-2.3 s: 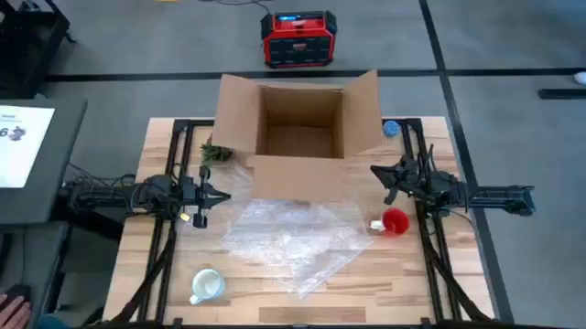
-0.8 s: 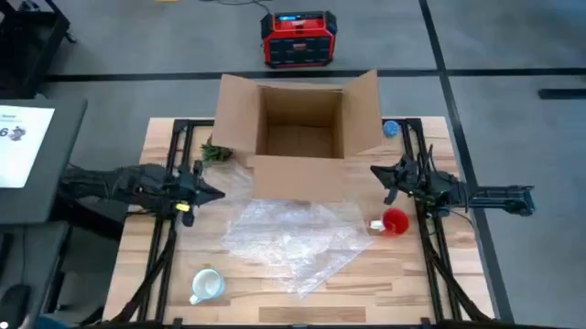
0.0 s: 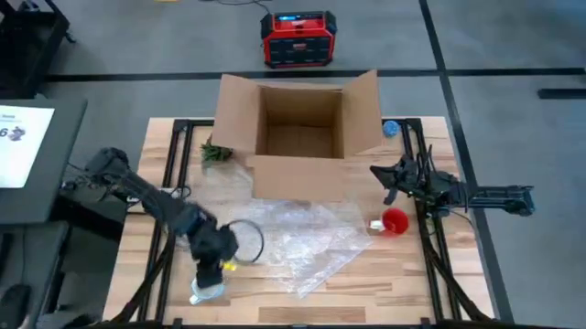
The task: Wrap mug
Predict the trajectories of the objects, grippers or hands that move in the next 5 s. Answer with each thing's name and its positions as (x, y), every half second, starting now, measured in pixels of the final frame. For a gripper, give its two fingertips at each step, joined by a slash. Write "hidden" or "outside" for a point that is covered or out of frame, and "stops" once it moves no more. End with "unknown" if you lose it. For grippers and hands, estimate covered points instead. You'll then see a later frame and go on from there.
light blue patterned mug: (208, 285) (208, 285) (208, 285) (214, 285) (243, 290) (258, 291) (270, 286) (255, 283) stops
left gripper: (224, 268)/(213, 271) (222, 273)/(210, 277) (219, 277)/(208, 281) (223, 278)/(218, 281) (246, 279)/(242, 281) (260, 278)/(256, 281) (274, 273)/(269, 276) (262, 271)/(257, 274) (262, 270)/(257, 272) (262, 269)/(257, 271) (265, 261)/(252, 265)
right gripper: (370, 166)/(369, 168) (371, 164)/(371, 166) (373, 163)/(372, 164) (373, 163)/(372, 164) (372, 164)/(372, 165) (371, 173)/(371, 175) (367, 199)/(368, 201) (349, 225)/(350, 230) (353, 205)/(353, 217) (352, 196)/(352, 206) (353, 203)/(353, 206)

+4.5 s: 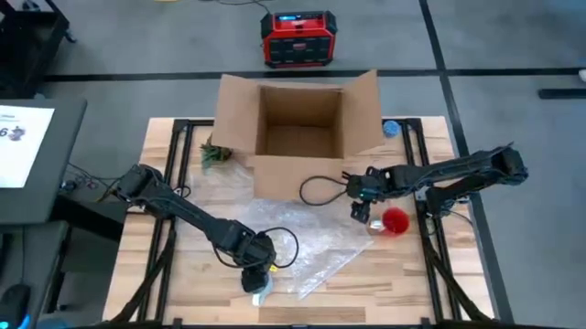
clear bubble wrap sheet: (279, 228) (279, 228) (281, 231) (295, 238) (301, 241) stops
open cardboard box: (299, 135) (299, 135) (299, 135) (299, 135) (299, 135) (299, 135) (299, 135) (299, 135) (299, 135) (299, 130) (306, 120)
left gripper: (262, 269)/(257, 271) (265, 261)/(252, 265) (262, 228)/(254, 234) (259, 226)/(254, 229) (257, 227)/(255, 230) (258, 231)/(255, 234) (257, 235)/(255, 238) stops
right gripper: (352, 196)/(352, 206) (353, 203)/(353, 206) (359, 239)/(360, 242) (395, 253)/(396, 256) (408, 258)/(409, 262) (374, 253)/(375, 263) (352, 253)/(356, 265) (337, 236)/(336, 239) (314, 206)/(312, 208) (313, 167)/(310, 170) (324, 151)/(321, 154)

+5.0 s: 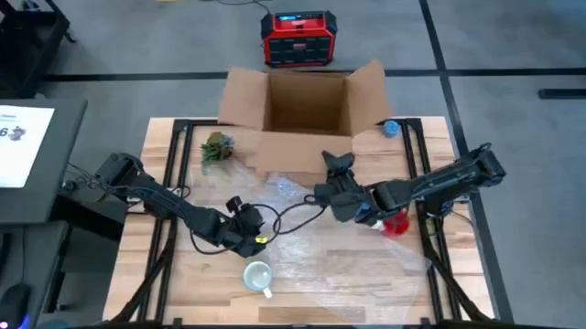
open cardboard box: (306, 120) (353, 115) (349, 119) (344, 122) (341, 118) (347, 114) (358, 112) stops
left gripper: (257, 237)/(255, 239) (257, 237)/(255, 239) (282, 224)/(283, 231) (307, 204)/(309, 215) (320, 179)/(322, 190) (322, 164)/(325, 174) (322, 159)/(326, 169) (315, 162)/(318, 173) (302, 173)/(305, 183) (296, 188)/(299, 198) (290, 202)/(292, 212)
right gripper: (324, 151)/(321, 154) (369, 127)/(366, 129) (368, 136)/(365, 137) (366, 144)/(364, 147) (366, 155)/(363, 157) (369, 154)/(366, 157) (374, 152)/(371, 154) (375, 153)/(372, 155) (378, 154)/(375, 155) (382, 157)/(378, 166) (381, 176)/(377, 191)

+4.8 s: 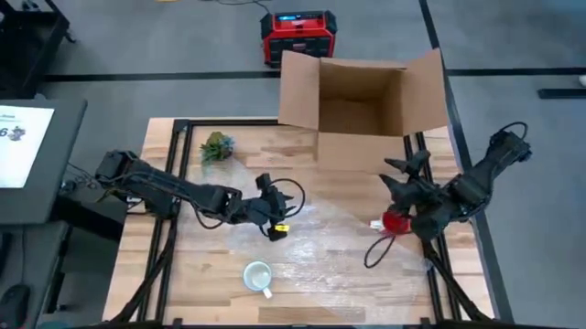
clear bubble wrap sheet: (302, 239) (302, 239) (302, 239) (302, 239) (300, 237) (296, 234) (290, 229) stops
left gripper: (294, 197)/(297, 207) (283, 208)/(286, 218) (272, 219)/(275, 228) (266, 225)/(269, 233) (266, 225)/(270, 233) (267, 224)/(272, 232) (267, 227)/(271, 234) (266, 227)/(270, 234) (263, 231)/(267, 239) (259, 237)/(264, 245) (252, 241)/(257, 250)
right gripper: (385, 159)/(379, 175) (375, 201)/(375, 217) (365, 243)/(371, 259) (351, 261)/(359, 275) (335, 258)/(341, 267) (319, 252)/(322, 256) (312, 243)/(312, 247) (314, 249)/(317, 258) (320, 250)/(323, 261) (327, 249)/(329, 261) (325, 251)/(327, 262)

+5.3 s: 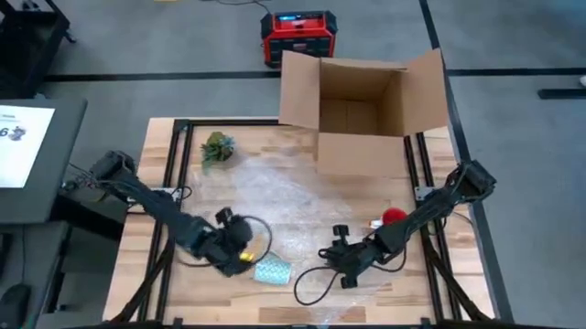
light blue patterned mug: (272, 271) (273, 270) (286, 261) (300, 252) (313, 240) (319, 240) (322, 238) stops
left gripper: (244, 244)/(249, 253) (246, 271)/(249, 286) (267, 264)/(270, 277) (287, 257)/(291, 268) (307, 239)/(310, 252) (320, 239)/(320, 251) (325, 243)/(325, 249) (324, 242)/(324, 249) (317, 241)/(317, 250) (303, 243)/(302, 255) (288, 244)/(287, 259)
right gripper: (323, 252)/(325, 264) (323, 253)/(325, 266) (328, 257)/(330, 271) (333, 262)/(334, 276) (339, 274)/(342, 286) (346, 277)/(349, 290) stops

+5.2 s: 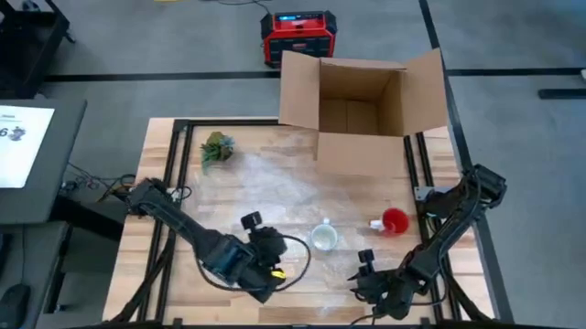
left gripper: (282, 245)/(281, 260) (277, 234)/(280, 244) (277, 233)/(280, 243) (278, 231)/(281, 241) (283, 219)/(286, 229) (275, 204)/(279, 212) (269, 215)/(272, 223) (269, 222)/(273, 230) stops
right gripper: (347, 280)/(350, 290) (344, 277)/(346, 288) (341, 273)/(343, 283) (339, 271)/(341, 281) (337, 269)/(339, 280) (331, 271)/(332, 281) (321, 261)/(322, 271) (316, 249)/(318, 262) stops

